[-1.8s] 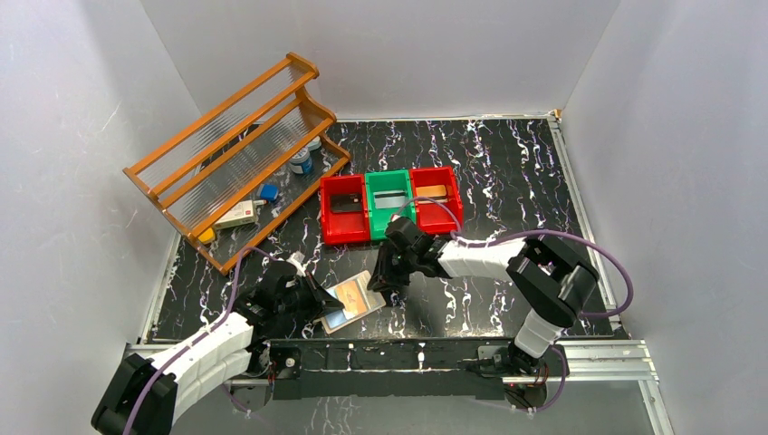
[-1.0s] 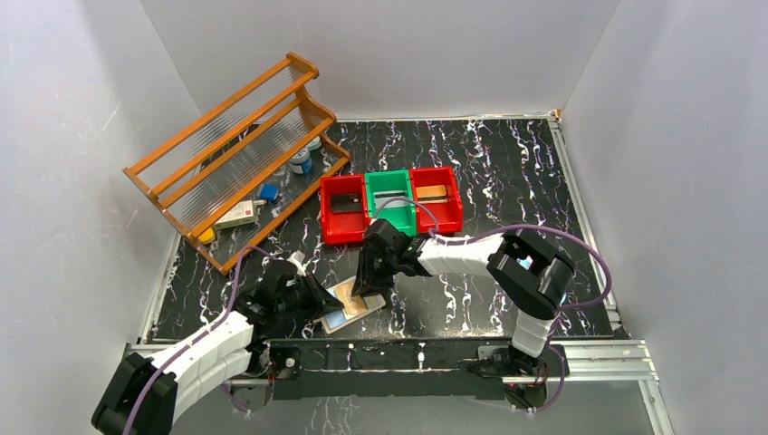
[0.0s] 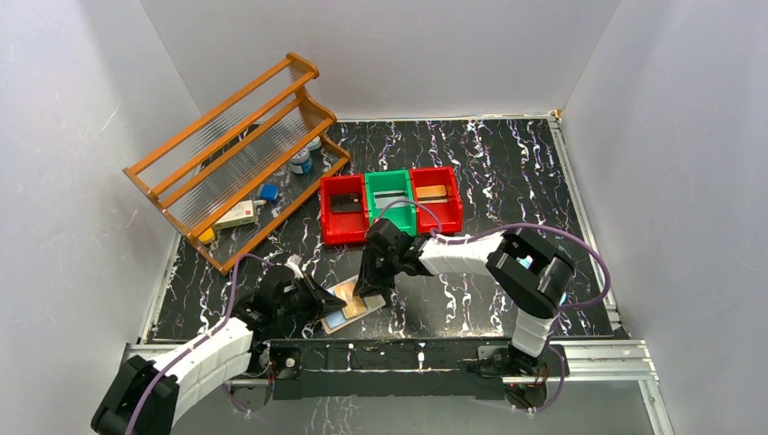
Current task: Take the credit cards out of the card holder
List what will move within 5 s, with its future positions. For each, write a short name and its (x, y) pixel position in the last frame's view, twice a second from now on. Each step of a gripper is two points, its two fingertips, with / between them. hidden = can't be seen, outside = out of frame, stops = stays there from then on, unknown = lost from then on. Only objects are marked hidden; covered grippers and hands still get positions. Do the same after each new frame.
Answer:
orange credit card: (349, 299) (347, 298) (343, 296) (343, 298) (340, 298) (328, 291) (326, 279) (337, 270) (349, 259) (354, 257) (356, 257)
robot's left gripper: (344, 304)/(345, 303) (342, 301)/(343, 300) (338, 298)/(339, 298) (338, 300)/(339, 299) (342, 304)/(344, 303) (336, 300)/(336, 299) (326, 292)/(326, 291) (328, 280)/(329, 279) (344, 268)/(345, 268) (353, 261)/(353, 261) (356, 260)/(356, 260)
robot's right gripper: (355, 293)/(361, 294) (368, 288)/(374, 290) (352, 284)/(360, 285) (347, 292)/(356, 293) (348, 293)/(354, 294) (350, 291)/(356, 293) (353, 286)/(362, 288) (369, 250)/(392, 257) (379, 243)/(397, 252) (364, 250)/(371, 256) (362, 251)/(366, 255)

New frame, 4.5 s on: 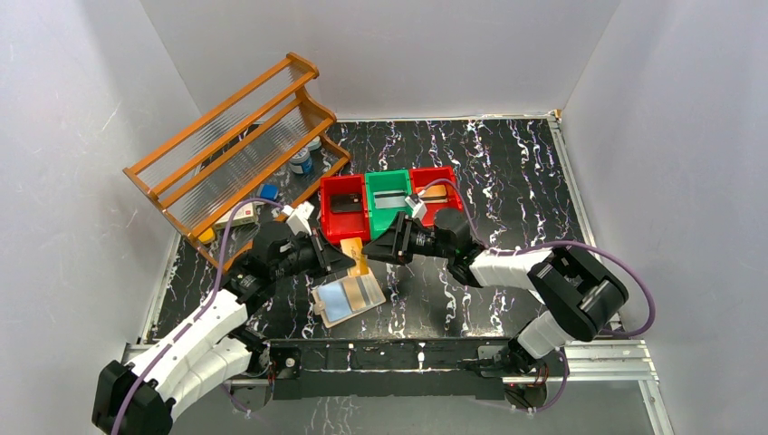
orange credit card: (354, 257) (356, 257) (358, 257) (360, 257) (380, 240) (429, 211) hidden (430, 196) hidden hidden hidden
robot's left gripper: (354, 261)/(355, 261) (359, 262)/(360, 262) (360, 263)/(360, 263) (352, 266)/(361, 261) (334, 274)/(356, 262) (330, 276)/(354, 265) (327, 278)/(351, 266) (324, 279)/(349, 267) stops
robot's right gripper: (362, 249)/(368, 254) (361, 252)/(363, 255) (362, 256)/(363, 257) (364, 255)/(364, 255) (388, 235)/(388, 235) (437, 207)/(437, 207) (438, 200)/(438, 200) (443, 193)/(443, 193) (433, 191)/(433, 191) (429, 186)/(429, 186) (428, 188)/(428, 188)

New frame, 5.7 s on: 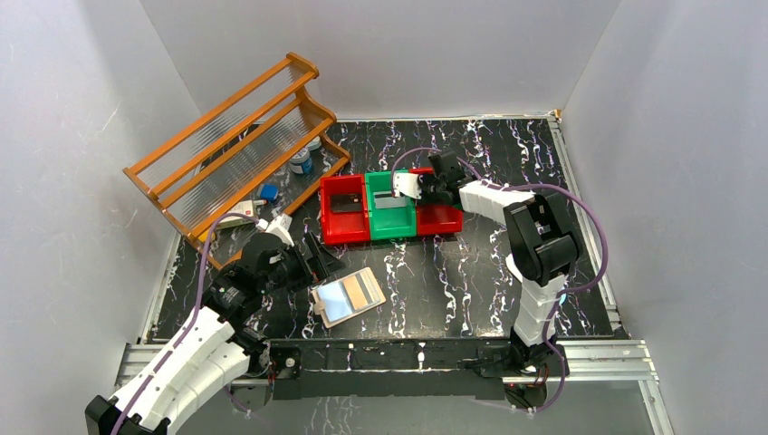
open card holder: (348, 297) (348, 297) (348, 297) (348, 297) (348, 297) (348, 297) (351, 297) (354, 296) (359, 295) stops
robot's left gripper: (319, 276)/(344, 264) (320, 277)/(345, 264) (316, 280)/(342, 266) (309, 291)/(336, 274) (309, 300)/(331, 285) (311, 304)/(328, 294) (316, 305)/(326, 300) (323, 303)/(328, 301) (327, 301)/(329, 300) stops
robot's right gripper: (430, 195)/(431, 191) (430, 198)/(432, 187) (421, 175)/(438, 157) (380, 250)/(396, 250) (363, 274)/(383, 272) (355, 280)/(372, 280) (356, 287)/(374, 287) (359, 288)/(371, 288) (365, 283)/(371, 284) (354, 285)/(361, 286) (351, 288)/(362, 290)

